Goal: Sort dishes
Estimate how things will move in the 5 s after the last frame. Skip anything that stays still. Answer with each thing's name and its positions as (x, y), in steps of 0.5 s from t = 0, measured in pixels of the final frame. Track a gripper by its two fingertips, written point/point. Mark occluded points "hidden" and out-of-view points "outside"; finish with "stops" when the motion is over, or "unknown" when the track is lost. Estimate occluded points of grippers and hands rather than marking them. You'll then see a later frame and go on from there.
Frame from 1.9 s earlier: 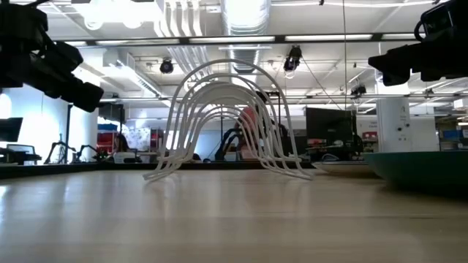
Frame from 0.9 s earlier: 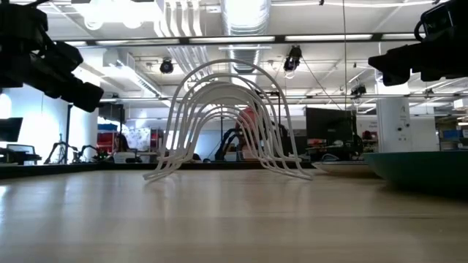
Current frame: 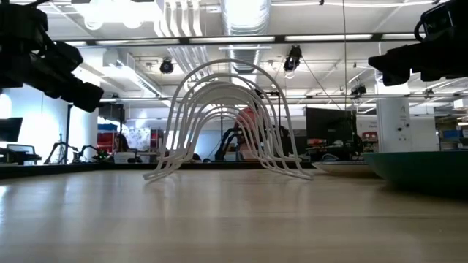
robot's left gripper: (81, 93)/(81, 93) (81, 93)/(81, 93) (81, 93)/(81, 93) (81, 93)/(81, 93) (81, 93)/(81, 93) (97, 65)/(97, 65) (120, 3)/(120, 3) (131, 8)/(131, 8) (147, 11)/(147, 11) (168, 11)/(168, 11) (187, 29)/(187, 29)
robot's right gripper: (387, 56)/(370, 62) (387, 56)/(370, 62) (387, 56)/(370, 62) (387, 56)/(370, 62) (387, 56)/(370, 62) (366, 55)/(359, 64) (366, 55)/(359, 63) (365, 53)/(359, 64) (375, 57)/(375, 72) (390, 91)/(392, 104) (448, 102)/(444, 115)

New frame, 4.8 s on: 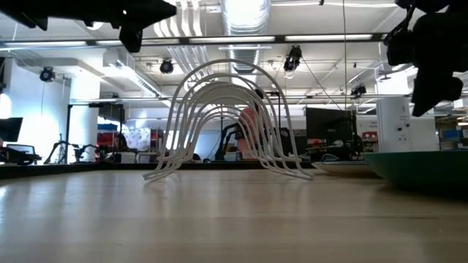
robot's left gripper: (177, 12)/(177, 12) (196, 34)/(196, 34) (200, 37)/(200, 37) (199, 39)/(199, 39) (199, 40)/(199, 40) (203, 25)/(203, 25) (202, 27)/(202, 27) (202, 28)/(202, 28) (201, 34)/(201, 34) (200, 38)/(200, 38) (197, 43)/(197, 43)
robot's right gripper: (417, 103)/(418, 114) outside outside outside outside outside outside outside (460, 137)/(460, 137) outside outside

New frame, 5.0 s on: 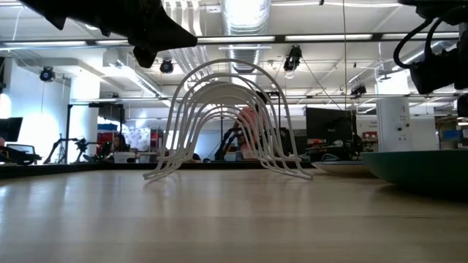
white wire dish rack: (228, 123) (228, 123) (228, 123) (228, 123) (228, 123) (228, 123) (228, 123) (228, 123) (235, 122) (250, 122) (262, 122)
floral patterned plate: hidden hidden hidden (453, 156) (452, 152) (451, 147) (446, 144) (440, 142) (436, 140) (437, 138) (437, 136)
robot's left gripper: (197, 43)/(197, 43) (197, 43)/(197, 43) (197, 43)/(197, 43) (197, 43)/(197, 43) (197, 43)/(197, 43) (197, 44)/(197, 44) (197, 44)/(197, 44) (197, 44)/(197, 44) (238, 51)/(238, 51) (309, 65)/(309, 65) (294, 43)/(294, 43)
robot's right gripper: outside outside outside outside outside outside outside outside (457, 126)/(457, 126) (453, 119)/(453, 119) (446, 114)/(446, 114)

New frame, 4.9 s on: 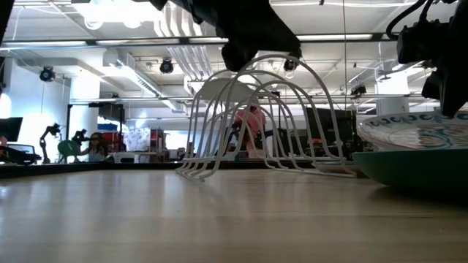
white wire dish rack: (263, 121) (255, 124) (250, 125) (245, 126) stops
floral patterned plate: (437, 136) (437, 136) (436, 134) (434, 132) (435, 130) (439, 128) (442, 127) (443, 127) (447, 125) (450, 122) (455, 117)
robot's left gripper: (298, 46)/(298, 46) (228, 100)/(228, 100) (185, 89)/(185, 89) outside (333, 46)/(341, 33) (344, 115)/(366, 103) (357, 114)/(378, 104) (356, 110)/(377, 99) (369, 115)/(389, 103) (397, 129)/(419, 112) (420, 130)/(427, 123)
robot's right gripper: (447, 114)/(447, 114) (445, 114)/(445, 114) (444, 114)/(444, 114) (436, 108)/(436, 108) (437, 103)/(437, 103) (438, 103)/(438, 103) (439, 102)/(439, 102) (438, 101)/(438, 101) (433, 96)/(433, 96) (428, 89)/(428, 89) (425, 86)/(425, 86)

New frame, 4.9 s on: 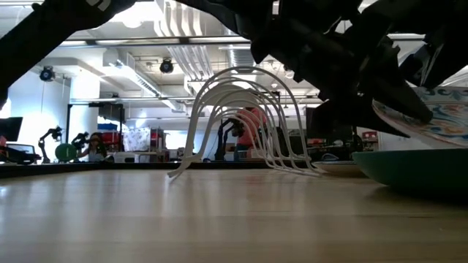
floral patterned plate: (453, 121) (459, 105) (464, 89) (464, 91) (464, 92) (464, 92) (465, 91) (465, 91) (466, 94) (466, 91) (467, 84)
robot's left gripper: (416, 132)/(432, 118) (424, 120)/(429, 117) (431, 106)/(433, 104) (429, 109)/(431, 107) (427, 111)/(429, 109) (427, 112)/(429, 110) (429, 110)/(431, 108) (430, 109)/(432, 107) (427, 112)/(430, 110) (425, 109)/(437, 98) (429, 97)/(441, 85)
robot's right gripper: (426, 87)/(426, 87) (427, 69)/(427, 70) (437, 37)/(426, 55) outside outside outside outside outside outside outside outside

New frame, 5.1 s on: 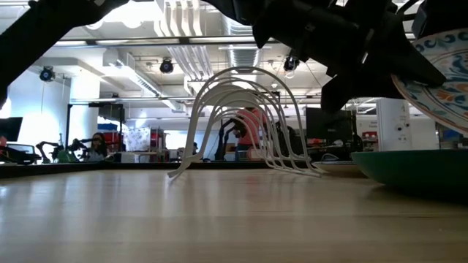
floral patterned plate: (467, 83) (467, 80) (459, 60) (443, 45) (401, 23) (358, 1) (332, 4) (301, 15) (269, 26) (257, 29) (254, 47)
robot's left gripper: (429, 94)/(441, 82) (429, 78)/(441, 64) (419, 44)/(438, 12) (351, 50)/(365, 29) (300, 2)/outside outside outside (217, 3)/outside (214, 23)/(219, 20) (206, 24)/(210, 22) (187, 17)/(195, 16)
robot's right gripper: outside outside outside outside (401, 20)/(399, 23) outside outside (299, 2)/(299, 3) (279, 24)/(279, 25) (267, 27)/(267, 28) (263, 46)/(262, 47)

